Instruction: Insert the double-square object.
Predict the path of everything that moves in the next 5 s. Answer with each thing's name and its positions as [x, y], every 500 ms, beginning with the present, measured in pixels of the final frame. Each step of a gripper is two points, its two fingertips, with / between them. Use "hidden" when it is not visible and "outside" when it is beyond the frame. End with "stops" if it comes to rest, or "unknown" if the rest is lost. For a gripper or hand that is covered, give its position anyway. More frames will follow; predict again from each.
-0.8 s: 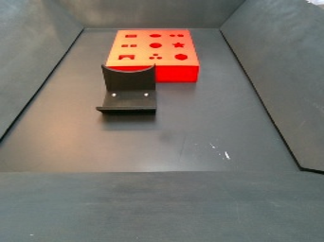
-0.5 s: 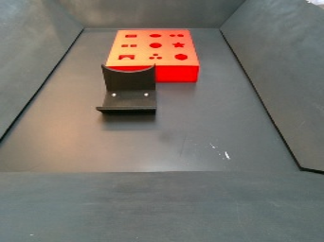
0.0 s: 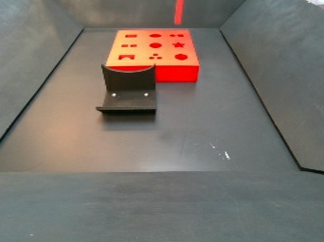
red double-square peg: [179, 5] [176, 6] [168, 7] [157, 8] [148, 11] [141, 13] [133, 17] [126, 24] [125, 27] [127, 26] [128, 26]
robot gripper: outside outside outside outside [151, 2]/[147, 1] [142, 5]/[140, 2] [134, 9]/[133, 5] [125, 15]/[126, 11] [124, 18]/[126, 14] [125, 18]/[127, 14] [126, 18]/[128, 14]

